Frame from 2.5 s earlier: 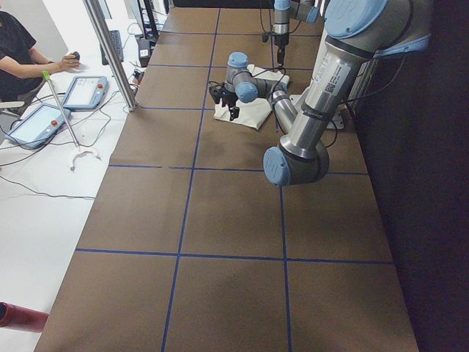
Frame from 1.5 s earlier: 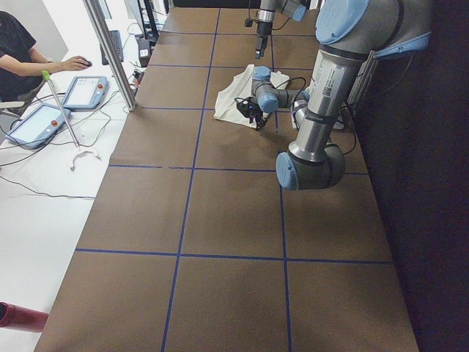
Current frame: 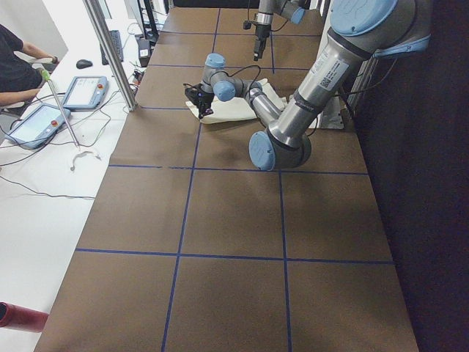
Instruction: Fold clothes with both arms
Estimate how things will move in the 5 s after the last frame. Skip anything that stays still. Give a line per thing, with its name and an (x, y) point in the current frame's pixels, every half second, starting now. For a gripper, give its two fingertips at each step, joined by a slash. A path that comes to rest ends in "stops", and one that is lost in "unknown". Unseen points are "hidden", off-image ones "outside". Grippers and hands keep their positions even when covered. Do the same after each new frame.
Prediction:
cream cloth garment: (236, 103) (230, 105) (223, 107) stops
robot's left gripper: (199, 119)/(199, 119) (178, 115)/(178, 114) (175, 114)/(175, 113) (179, 126)/(177, 115) (188, 125)/(189, 110) (205, 118)/(206, 103) (218, 109)/(219, 93) (221, 110)/(221, 94) stops
robot's right gripper: (255, 61)/(259, 58) (253, 61)/(257, 58) (252, 60)/(256, 58) (248, 63)/(252, 60) (244, 69)/(248, 64) (246, 77)/(249, 69) (250, 89)/(251, 79) (256, 96)/(257, 85) (257, 96)/(258, 85) stops

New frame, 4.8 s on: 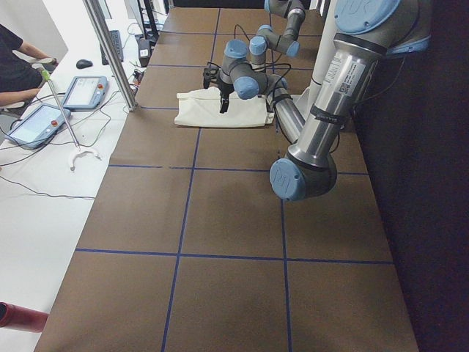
robot's right gripper: (259, 96)/(259, 85) (260, 97)/(260, 85) (260, 96)/(260, 84) (258, 93)/(259, 81) (255, 86)/(256, 75) (249, 81)/(250, 70) (237, 90)/(238, 79) (242, 94)/(243, 83) (252, 96)/(252, 84) (252, 95)/(252, 83) (250, 92)/(250, 80)

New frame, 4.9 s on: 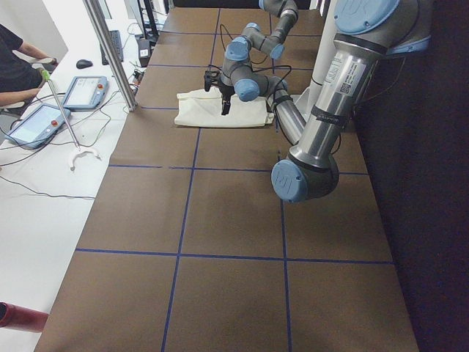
robot's left gripper: (223, 115)/(223, 99) (223, 114)/(223, 98) (224, 113)/(224, 97) (245, 115)/(242, 100) (263, 119)/(256, 107) (264, 125)/(257, 113) (266, 126)/(261, 117) (264, 123)/(263, 120) (264, 123)/(263, 122) (265, 119)/(265, 118) (267, 116)/(267, 115)
robot's right gripper: (250, 93)/(250, 81) (246, 87)/(246, 75) (240, 76)/(241, 65) (238, 72)/(238, 63) (240, 72)/(240, 64) (241, 74)/(241, 67) (241, 74)/(241, 67) (241, 74)/(241, 67) (241, 74)/(241, 67) (249, 82)/(253, 75) (258, 93)/(266, 86)

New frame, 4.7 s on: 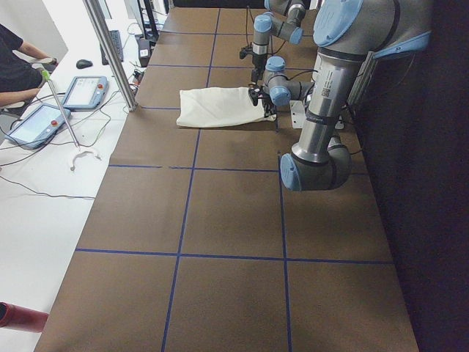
cream cloth garment: (224, 107) (225, 107) (226, 107) (226, 107) (227, 107) (227, 107) (227, 107) (231, 107) (239, 106) (239, 106) (230, 107)
robot's left gripper: (266, 117)/(266, 117) (267, 115)/(267, 115) (267, 114)/(267, 114) (267, 114)/(267, 114) (267, 115)/(267, 115) (267, 115)/(267, 115) (267, 116)/(267, 115) (267, 115)/(267, 114) (279, 108)/(279, 108) (285, 104)/(285, 104) (251, 93)/(251, 93)
robot's right gripper: (253, 87)/(258, 79) (258, 94)/(266, 87) (258, 95)/(267, 88) (258, 99)/(267, 92) (259, 99)/(268, 92) (260, 99)/(266, 94) (260, 97)/(263, 95) (262, 96)/(262, 96) (279, 92)/(280, 92) (272, 88)/(272, 87) (243, 80)/(243, 80)

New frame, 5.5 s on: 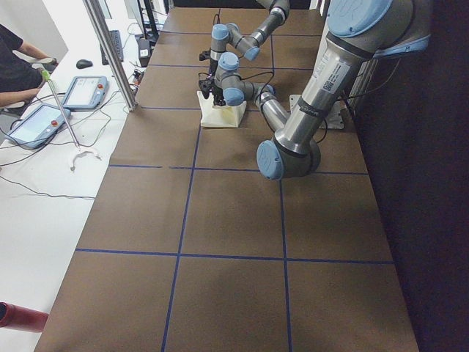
robot's left gripper: (215, 104)/(215, 104) (206, 110)/(204, 104) (209, 114)/(205, 99) (223, 114)/(218, 99) (233, 116)/(229, 100) (248, 111)/(245, 96) (261, 110)/(260, 95) (245, 116)/(245, 100) (213, 131)/(218, 115) (169, 177)/(185, 164) (163, 220)/(182, 202)
robot's right gripper: (214, 90)/(214, 90) (198, 87)/(205, 84) (186, 70)/(196, 66) (180, 59)/(190, 55) (178, 56)/(189, 53) (178, 54)/(188, 52) (177, 54)/(187, 50) (180, 48)/(187, 44) (189, 25)/(192, 20) (206, 5)/outside outside

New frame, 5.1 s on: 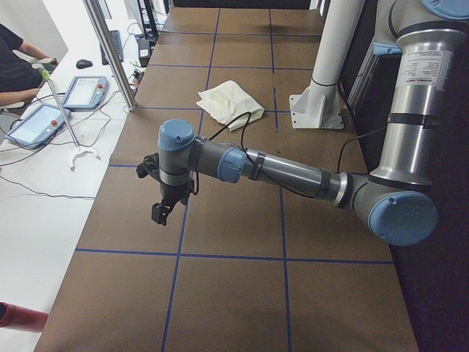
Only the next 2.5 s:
robot's left gripper: (164, 224)/(183, 205) (172, 255)/(188, 232) (175, 264)/(189, 238) (176, 264)/(189, 238) (178, 262)/(186, 235) (179, 261)/(185, 233)
robot's right gripper: outside outside (230, 1)/outside stops

